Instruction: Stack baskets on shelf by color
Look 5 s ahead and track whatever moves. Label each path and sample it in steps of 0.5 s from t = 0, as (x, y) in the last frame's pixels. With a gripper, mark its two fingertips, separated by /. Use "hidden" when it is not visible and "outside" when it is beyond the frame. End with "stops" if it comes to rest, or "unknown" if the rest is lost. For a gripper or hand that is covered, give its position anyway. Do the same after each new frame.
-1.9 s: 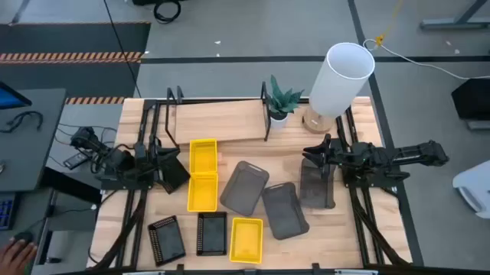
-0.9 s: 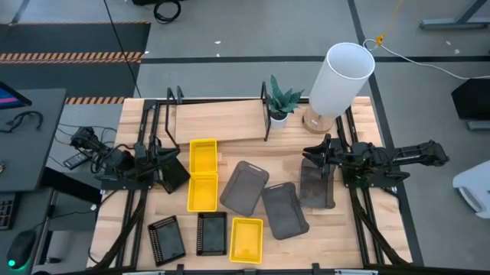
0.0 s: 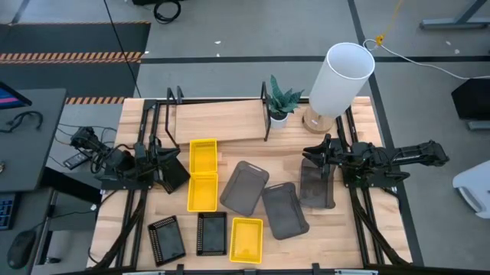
robot's left gripper: (180, 149)/(181, 150) (182, 158)/(182, 159) (184, 179)/(184, 180) (184, 190)/(184, 191) (170, 220)/(170, 221) (174, 254)/(174, 254) (173, 263)/(175, 271) (166, 259)/(168, 269) (171, 250)/(174, 264) (169, 248)/(171, 259) (167, 251)/(167, 251)

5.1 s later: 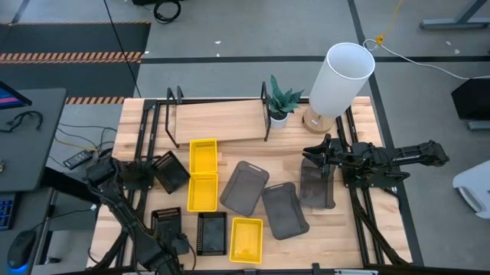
black plastic basket: (166, 231) (179, 231) (198, 233) (207, 231) stops
robot's left gripper: (166, 251)/(166, 251) (182, 253)/(182, 253) (202, 255)/(202, 255) (212, 255)/(212, 255) (210, 251)/(210, 252) (207, 244)/(208, 255) (191, 215)/(193, 223) (176, 193)/(179, 200) (174, 183)/(179, 192) (177, 184)/(179, 188) (177, 186)/(177, 186)

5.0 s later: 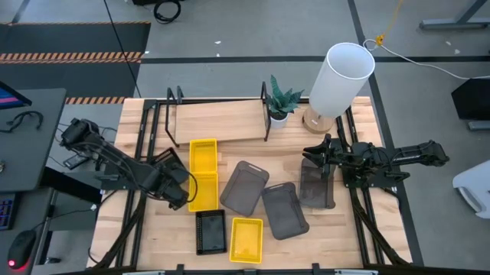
black plastic basket: (169, 169) (187, 196) (205, 224) (209, 232) stops
robot's left gripper: (177, 186)/(177, 186) (191, 204)/(191, 204) (208, 249)/(208, 249) (207, 257)/(207, 257) (209, 252)/(210, 255) (221, 251)/(222, 264) (241, 256)/(240, 266) (241, 257)/(240, 268) (242, 256)/(242, 266) (241, 256)/(240, 264) (241, 254)/(240, 261)

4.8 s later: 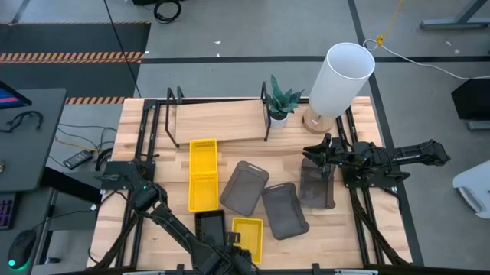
yellow plastic basket: (247, 240) (247, 239) (246, 238) (246, 236) (246, 235) (244, 232) (239, 227) (235, 221) (232, 214) (221, 204) (207, 192)
robot's left gripper: (241, 255)/(240, 262) (240, 253)/(240, 259) (239, 256)/(239, 258) (239, 256)/(239, 256) (239, 254)/(239, 254) (238, 252)/(238, 252) (233, 247)/(233, 247) (224, 237)/(224, 237) (225, 234)/(225, 234) (213, 219)/(213, 219) (202, 210)/(202, 210)

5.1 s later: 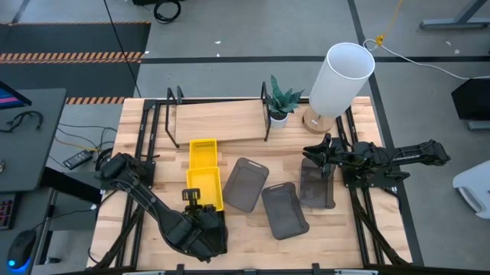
yellow plastic basket: (204, 189) (204, 190) (204, 190) (204, 190) (204, 191) (204, 191) (204, 191) (204, 192) (204, 193) (203, 197) (203, 200)
robot's left gripper: (200, 209)/(200, 209) (196, 205)/(196, 205) (199, 208)/(199, 209) (200, 207)/(201, 213) (200, 192)/(200, 199) (196, 167)/(197, 170) (192, 150)/(193, 152) (188, 148)/(194, 154) (188, 153)/(192, 157) (193, 153)/(194, 153) (200, 143)/(200, 143)

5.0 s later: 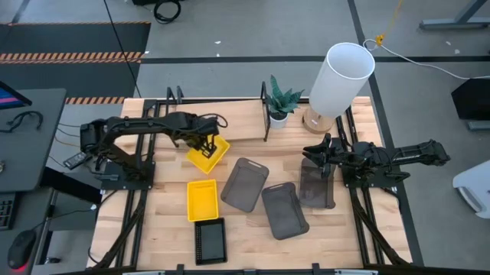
black plastic basket: (211, 241) (211, 241) (211, 241) (211, 241) (211, 241) (211, 243) (211, 244) (210, 245) (208, 247) (207, 250) (206, 251)
black plastic basket: (211, 241) (211, 241) (211, 241) (211, 241) (211, 241) (211, 243) (211, 244) (210, 245) (208, 247) (207, 250) (206, 251)
black plastic basket: (211, 241) (211, 241) (211, 241) (211, 241) (211, 241) (211, 243) (211, 244) (210, 245) (208, 247) (207, 250) (206, 251)
yellow plastic basket: (208, 153) (209, 167) (204, 190) (202, 197) stops
robot's left gripper: (200, 143)/(200, 143) (201, 157)/(201, 157) (190, 186)/(190, 187) (185, 194)/(186, 194) (188, 195)/(188, 195) (190, 197)/(191, 197) (188, 195)/(194, 197) (190, 195)/(192, 196) (191, 194)/(192, 194) (191, 191)/(192, 191) (182, 191)/(189, 194)

